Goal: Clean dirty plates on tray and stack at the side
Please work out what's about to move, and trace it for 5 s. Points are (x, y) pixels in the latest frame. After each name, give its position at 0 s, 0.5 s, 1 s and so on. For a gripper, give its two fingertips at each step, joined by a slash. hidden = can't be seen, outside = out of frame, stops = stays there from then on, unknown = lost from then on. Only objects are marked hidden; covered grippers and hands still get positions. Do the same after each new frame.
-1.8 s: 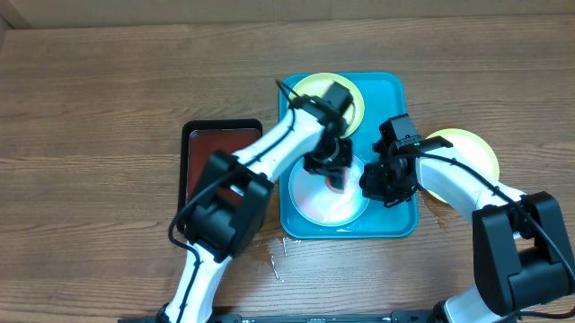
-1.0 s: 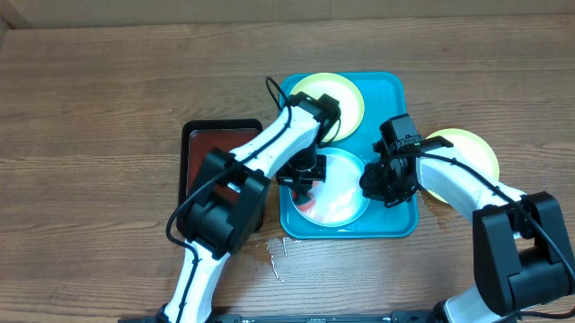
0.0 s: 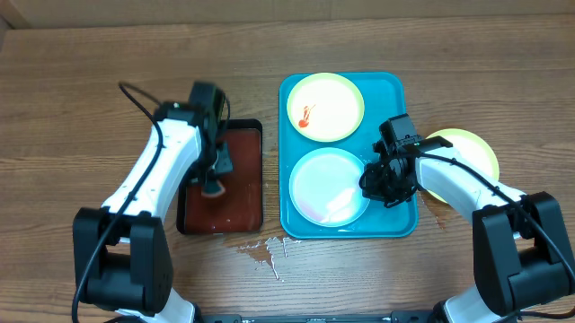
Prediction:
light blue plate: (329, 187) (316, 162) (290, 146) (230, 160) (227, 155) (224, 151) (225, 151) (228, 146) (240, 140) (314, 83) (449, 116)
robot's left gripper: (209, 178)/(209, 178) (192, 186)/(234, 175) (144, 129)/(194, 108) (126, 143)/(178, 120) stops
robot's right gripper: (370, 195)/(370, 195) (386, 194)/(386, 194) (334, 131)/(334, 131) (278, 148)/(278, 148) (273, 145)/(273, 145) (272, 145)/(272, 145) (273, 144)/(273, 144) (273, 143)/(273, 143) (286, 134)/(286, 134) (340, 103)/(340, 103) (510, 149)/(510, 149)

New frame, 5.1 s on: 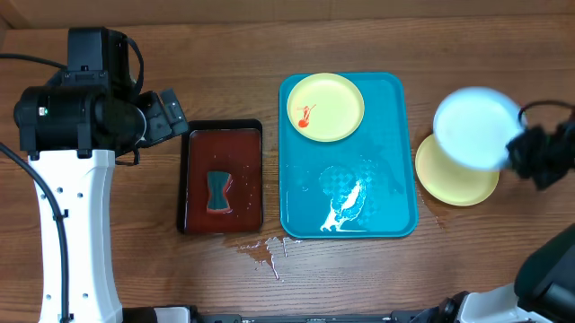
light blue plate: (479, 128) (465, 152) (457, 166) stops
yellow plate: (325, 107) (325, 107) (326, 110) (328, 119) (330, 127) (342, 148) (337, 166) (333, 173) stops
green and pink sponge: (219, 192) (219, 192) (219, 192) (219, 192) (219, 192) (219, 192) (219, 192) (219, 192) (219, 193) (219, 196) (211, 180)
robot's left gripper: (124, 143)/(177, 120) (124, 143)/(177, 120) (124, 143)/(177, 120) (124, 143)/(177, 120) (124, 143)/(177, 121) (124, 143)/(177, 120) (124, 143)/(177, 121) (163, 158)/(207, 143) (205, 194)/(225, 189) (217, 196)/(218, 196) (212, 176)/(212, 176)
robot's right gripper: (503, 169)/(503, 169) (482, 181)/(493, 197) (389, 115)/(407, 118) (358, 110)/(380, 111) (367, 125)/(367, 125) (392, 147)/(392, 147) (374, 177)/(380, 180) (377, 144)/(390, 146) (378, 157)/(398, 160) (378, 159)/(395, 162) (415, 150)/(428, 156)

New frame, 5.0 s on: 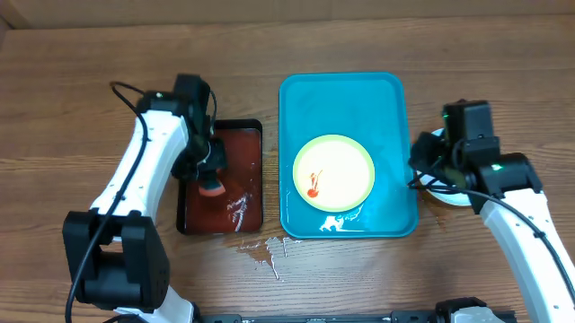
green and pink sponge: (211, 180) (212, 171) (206, 169) (204, 169) (215, 157) (258, 160) (323, 173) (304, 178) (332, 179) (312, 177) (315, 169)
robot's left gripper: (212, 176)/(212, 176) (213, 166)/(214, 166) (205, 161)/(206, 161) (203, 161)/(203, 161) (208, 154)/(208, 154) (272, 117)/(272, 117) (326, 165)/(327, 165) (303, 169)/(303, 169) (339, 176)/(339, 176) (309, 179)/(309, 179) (313, 155)/(313, 155)
robot's right gripper: (415, 150)/(428, 156) (400, 158)/(415, 163) (373, 167)/(388, 169) (369, 174)/(369, 174) stops

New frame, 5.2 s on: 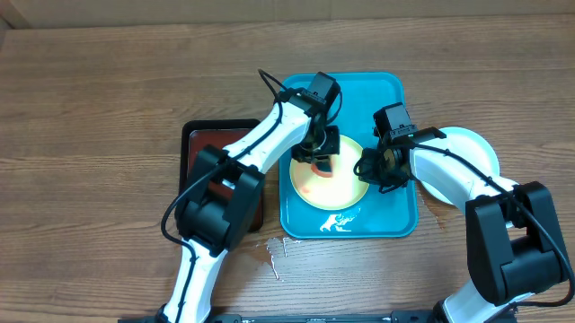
yellow plate: (330, 172) (330, 172) (329, 172) (329, 172) (328, 171) (328, 171) (330, 171) (287, 152) (248, 147) (240, 150) (240, 145)
green and pink sponge: (323, 164) (310, 177) (302, 179) (297, 173) (292, 167) (257, 176) (223, 185) stops
robot's left gripper: (330, 161)/(331, 161) (316, 191)/(316, 191) (290, 160)/(291, 160) (321, 164)/(321, 164) (295, 170)/(295, 170) (217, 143)/(217, 142) (209, 185)/(227, 180) (143, 135)/(183, 112) (120, 141)/(167, 113) stops
robot's right gripper: (369, 177)/(370, 177) (370, 178)/(370, 178) (366, 179)/(366, 179) (367, 179)/(367, 179) (367, 180)/(367, 180) (367, 178)/(367, 178) (370, 183)/(370, 183) (346, 131)/(346, 131) (286, 143)/(286, 143) (279, 144)/(280, 144) (280, 145)/(280, 145)

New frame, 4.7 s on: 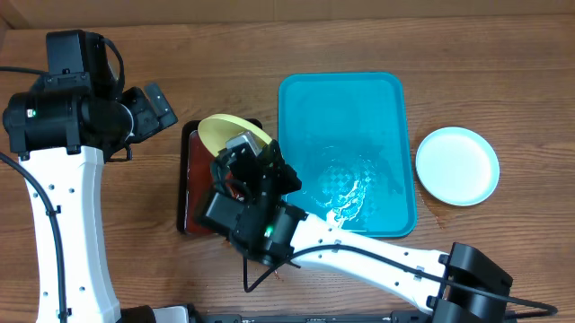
yellow plate: (237, 148) (243, 144) (241, 145) (240, 145) (239, 144) (257, 135) (305, 110) (353, 86) (399, 92) (443, 146) (460, 167)
robot's right gripper: (280, 144)/(280, 144) (281, 144)/(281, 144) (281, 144)/(281, 144) (273, 150)/(273, 150) (278, 142)/(278, 142) (277, 142)/(277, 142) (271, 147)/(271, 147) (314, 122)/(314, 122) (476, 128)/(476, 128) (478, 190)/(478, 190) (473, 171)/(485, 192)

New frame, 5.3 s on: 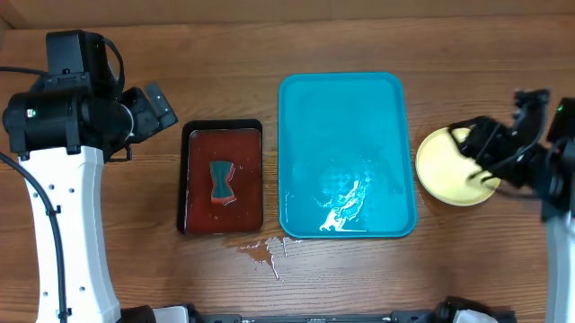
robot's left gripper: (119, 141)/(166, 113) (119, 141)/(166, 113) (119, 141)/(166, 113) (119, 141)/(166, 113) (119, 141)/(166, 113) (119, 141)/(166, 113) (119, 141)/(166, 113) (101, 129)/(157, 102) (132, 169)/(189, 168) (166, 188)/(214, 193) (177, 188)/(222, 193)
robot's right gripper: (444, 131)/(464, 142) (391, 163)/(429, 158) (418, 140)/(467, 129) (417, 189)/(465, 177) (407, 189)/(452, 177) (404, 189)/(447, 177) stops

